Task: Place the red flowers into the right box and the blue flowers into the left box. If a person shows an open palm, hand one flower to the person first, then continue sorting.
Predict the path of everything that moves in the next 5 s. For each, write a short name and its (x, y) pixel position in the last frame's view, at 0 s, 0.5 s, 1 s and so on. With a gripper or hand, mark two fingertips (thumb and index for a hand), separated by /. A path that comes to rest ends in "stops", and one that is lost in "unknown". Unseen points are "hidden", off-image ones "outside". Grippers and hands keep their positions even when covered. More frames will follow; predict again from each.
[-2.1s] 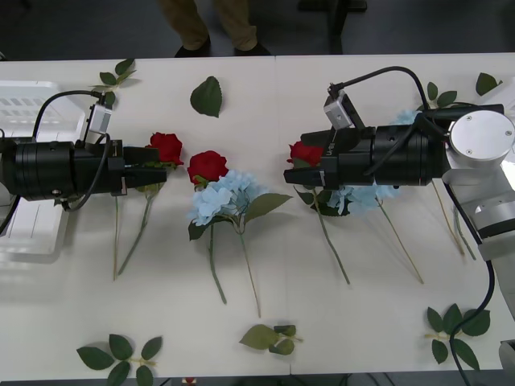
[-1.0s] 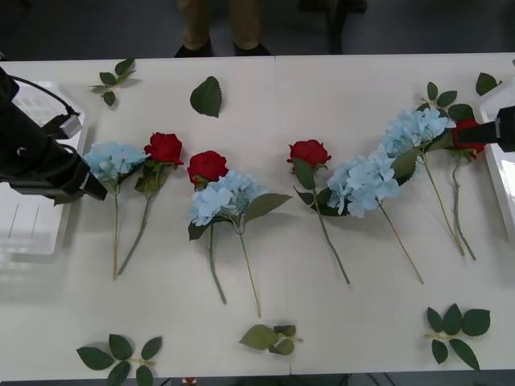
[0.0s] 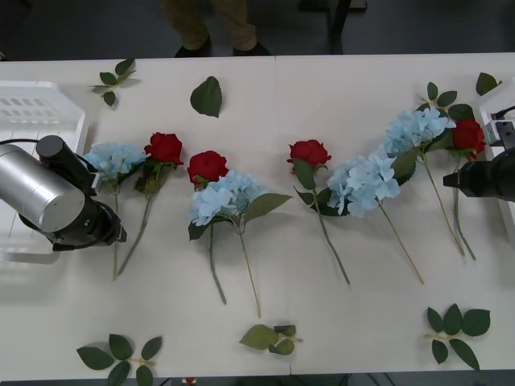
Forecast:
light blue hydrangea: (116, 185) (116, 185) (116, 185) (115, 185) (109, 179) hidden hidden hidden (10, 159) stops
red rose: (462, 165) (462, 165) (460, 165) (459, 165) (458, 165) (451, 165) (441, 166) (441, 136) (444, 100) (393, 79) (330, 62)
light blue hydrangea: (422, 155) (422, 155) (422, 155) (422, 155) (422, 155) (418, 158) (412, 162) (411, 158) (411, 153) stops
hand on the left: outside outside outside outside outside outside outside outside (256, 135)/(281, 153) (251, 136)/(278, 153) (244, 136)/(274, 153)
robot's left gripper: (123, 238)/(78, 239) (127, 231)/(83, 234) (126, 223)/(95, 225) (118, 222)/(117, 222) (113, 222)/(113, 222) (74, 185)/(74, 185) outside outside outside outside outside
robot's right gripper: (449, 180)/(492, 179) (449, 175)/(492, 177) (439, 167)/(482, 169) (439, 166)/(482, 170) (432, 159)/(474, 163) (438, 160)/(459, 161) (436, 163)/(436, 164) (440, 140)/(441, 140) (448, 99)/(448, 99) (403, 66)/(404, 66) outside

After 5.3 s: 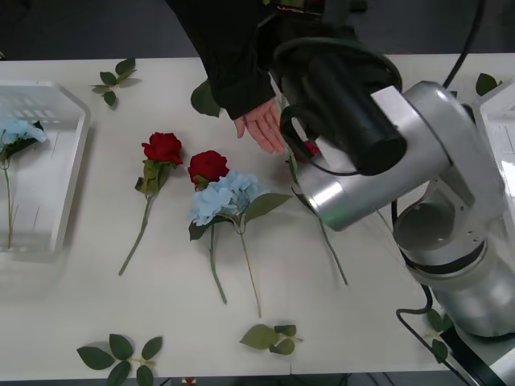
hand on the left: (240, 137)/(271, 153) (238, 131)/(266, 147) (237, 137)/(260, 144) (248, 114)/(266, 122) (251, 93)/(269, 100) (251, 82)/(270, 87) outside outside outside outside outside
hand on the right: outside outside outside outside outside outside outside outside outside (358, 69)/(333, 102) (341, 96)/(316, 127)
robot's left gripper: outside outside outside outside outside outside (10, 156)/outside (111, 173)/(59, 182) (171, 212)/(126, 210) (174, 204)/(132, 202) (172, 181)/(131, 181)
robot's right gripper: (281, 10)/(281, 10) outside outside outside outside (227, 8)/(281, 22) (318, 36)/(354, 63) (418, 120)/(450, 106) (441, 169)/(471, 141) (416, 173)/(446, 145) (404, 177)/(429, 156)

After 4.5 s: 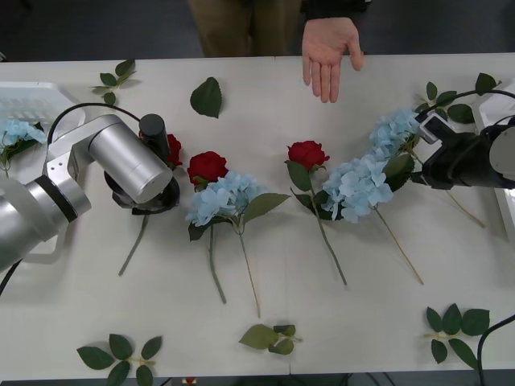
red rose: (154, 183) (154, 183) (144, 185) (125, 188) (128, 121) (169, 40) (174, 21) (173, 21) (172, 21) (172, 21) (175, 24)
light blue hydrangea: (411, 152) (411, 152) (403, 158) (427, 135) (380, 44) (314, 12) (301, 6) (300, 6) (300, 6) hidden hidden
hand on the right: (358, 69)/(333, 102) (340, 98)/(315, 129) (327, 108)/(306, 138) (326, 106)/(302, 136) (321, 107)/(290, 133) (323, 103)/(297, 132) (265, 73)/(304, 112) (265, 77)/(291, 107) (266, 81)/(278, 101) (309, 36)/(314, 48) outside
robot's left gripper: (174, 202)/(132, 200) (171, 180)/(131, 180) (150, 181)/(145, 181) (135, 190)/(135, 190) (140, 122)/(140, 122) (182, 45)/(182, 44) (184, 7)/(183, 7) stops
robot's right gripper: (414, 174)/(444, 146) (404, 178)/(429, 157) (408, 176)/(412, 173) (435, 161)/(436, 161) (371, 69)/(371, 69) (309, 18)/(309, 18) (298, 2)/(298, 2) (298, 2)/(298, 2) outside/(312, 6) (282, 4)/(321, 29) (361, 54)/(385, 53)

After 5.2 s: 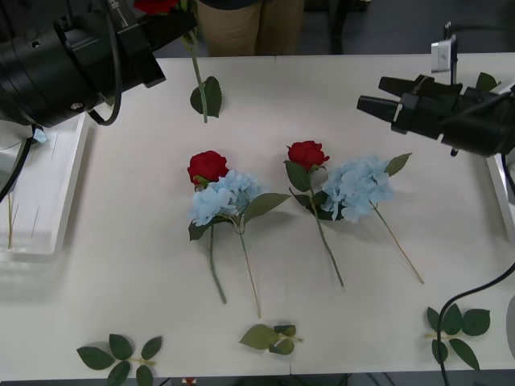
red rose: (177, 25) (236, 44) (261, 54) (274, 52) (299, 61) (323, 45) (423, 34) (384, 24) (342, 8) hidden (234, 6)
light blue hydrangea: hidden hidden (330, 7) (336, 8) (344, 8) (351, 3) (352, 2) (352, 2) (351, 2) hidden (352, 7)
hand on the left: outside outside outside outside outside (236, 51)/(262, 55) (244, 107)/(280, 125) (243, 114)/(275, 132) (239, 110)/(264, 129) (234, 103)/(255, 123) outside
robot's left gripper: (188, 10)/(188, 10) (258, 50)/(257, 50) (274, 59)/(273, 59) (297, 57)/(296, 56) (312, 59)/(306, 56) (327, 69)/(290, 50) (257, 42)/(229, 42) (164, 141)/(147, 134) (74, 170)/(34, 175) (105, 175)/(58, 188) (105, 176)/(57, 188)
robot's right gripper: (360, 95)/(379, 79) (325, 125)/(331, 117) (280, 145)/(287, 132) (248, 122)/(257, 115) (250, 120)/(250, 119) (284, 118)/(285, 117) (381, 99)/(381, 98) (355, 75)/(356, 74) (271, 0)/outside (225, 16)/(226, 16) (215, 41)/(216, 41)

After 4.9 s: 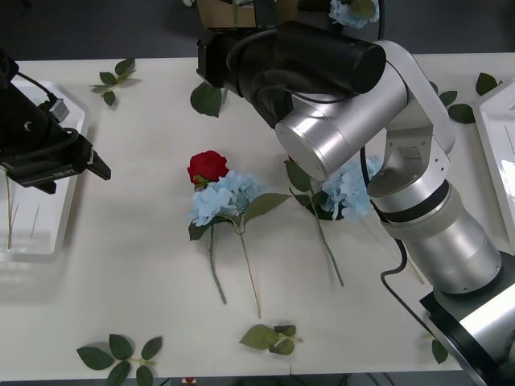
red rose: (209, 205) (209, 205) (209, 205) (209, 205) (209, 205) (210, 206) (210, 206) (208, 206) (202, 206) (190, 207) (188, 207)
light blue hydrangea: (237, 220) (237, 220) (237, 220) (237, 220) (241, 222) (248, 225) (254, 227) stops
light blue hydrangea: (367, 201) (367, 201) (367, 201) (367, 201) (367, 201) (367, 201) (366, 202) (362, 204) (367, 178) (384, 114) (299, 48)
robot's left gripper: (105, 176)/(57, 189) (104, 176)/(56, 188) (107, 176)/(59, 188) (151, 199)/(103, 199) (189, 203)/(145, 209) (204, 207)/(160, 211) (222, 216)/(180, 223) (213, 214)/(171, 221) (203, 211)/(182, 214) (191, 213)/(191, 213) (191, 213)/(190, 213)
robot's right gripper: (215, 41)/(216, 41) (207, 39)/(221, 39) (183, 38)/(240, 37) (281, 85)/(324, 82) (386, 170)/(412, 148) (387, 237)/(414, 209) (364, 228)/(388, 207) (370, 213)/(371, 212) (378, 207)/(379, 207) (402, 137)/(402, 137) (301, 64)/(301, 65)

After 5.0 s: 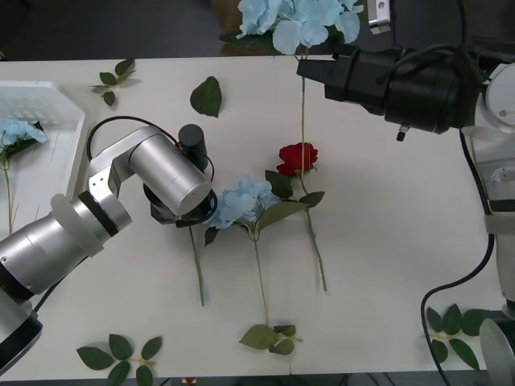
red rose: (188, 207) (161, 117) (169, 20) (264, 8) (272, 18) (281, 54) (275, 51) (276, 52) (282, 54) (290, 52) (365, 49)
light blue hydrangea: (299, 48) (280, 50) (313, 105) (348, 158) (349, 161) stops
robot's left gripper: (191, 213)/(190, 213) (168, 131)/(168, 131) (186, 19)/(186, 19) (279, 9)/(278, 9) (287, 28)/(287, 27) (292, 65)/(292, 65) (290, 62)/(289, 62) (289, 62)/(289, 62) (290, 63)/(289, 62) (298, 77)/(272, 46) (300, 79)/(271, 44)
robot's right gripper: (301, 64)/(301, 65) (281, 69)/(281, 70) (317, 118)/(318, 118) (350, 165)/(350, 165) (337, 178)/(356, 176) (370, 136)/(381, 139) (291, 147)/(305, 131) (250, 152)/(269, 134) (243, 123)/(244, 122) (244, 119)/(245, 119) (315, 126)/(316, 126)

